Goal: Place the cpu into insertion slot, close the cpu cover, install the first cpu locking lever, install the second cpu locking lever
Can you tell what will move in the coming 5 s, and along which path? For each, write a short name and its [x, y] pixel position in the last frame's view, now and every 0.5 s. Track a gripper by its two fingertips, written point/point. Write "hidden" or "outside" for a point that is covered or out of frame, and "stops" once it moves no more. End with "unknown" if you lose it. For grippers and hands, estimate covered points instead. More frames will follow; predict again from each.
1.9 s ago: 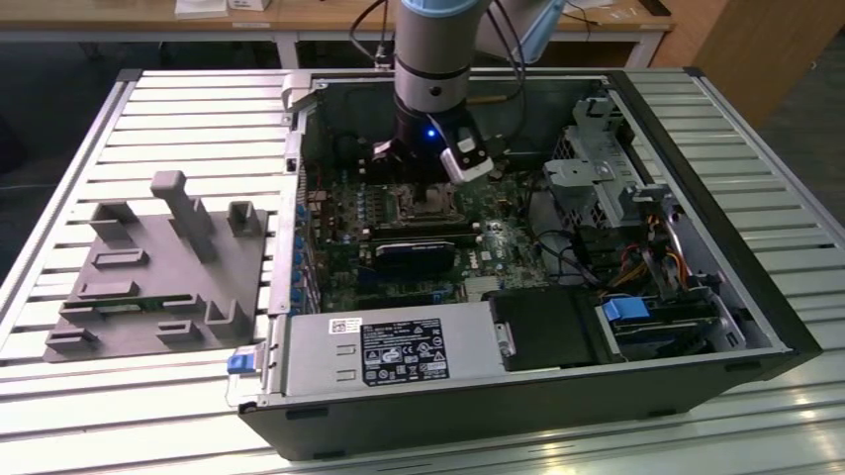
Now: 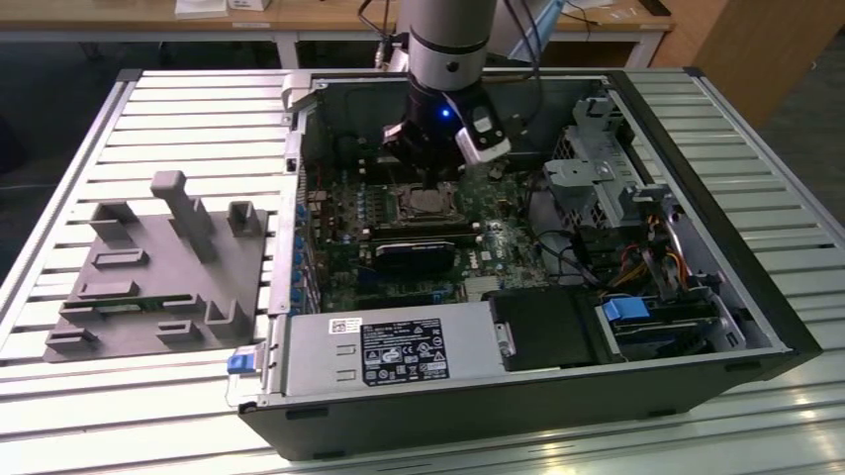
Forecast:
gripper: [431, 191]/[430, 191] [431, 189]/[430, 189] [431, 188]/[430, 188] [431, 188]/[430, 188] [427, 188]/[427, 188] [419, 189]/[418, 189] [408, 189]/[408, 189] [398, 190]/[398, 190] [390, 190]/[389, 190] [384, 189]/[384, 189] [380, 183]/[379, 184]

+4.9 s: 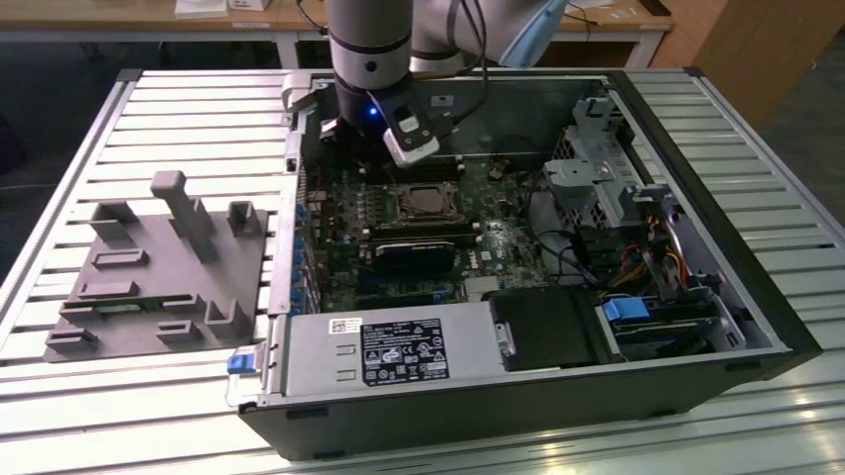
metal cpu locking lever: [382, 173] [385, 170] [387, 168] [390, 168] [398, 168] [406, 169] [414, 170] [418, 171] stops
gripper: [380, 185]/[380, 185] [377, 178]/[377, 178] [375, 169]/[375, 169] [375, 167]/[375, 167] [378, 167]/[377, 167] [386, 166]/[385, 166] [397, 166]/[396, 166] [407, 165]/[407, 165] [415, 165]/[415, 165] stops

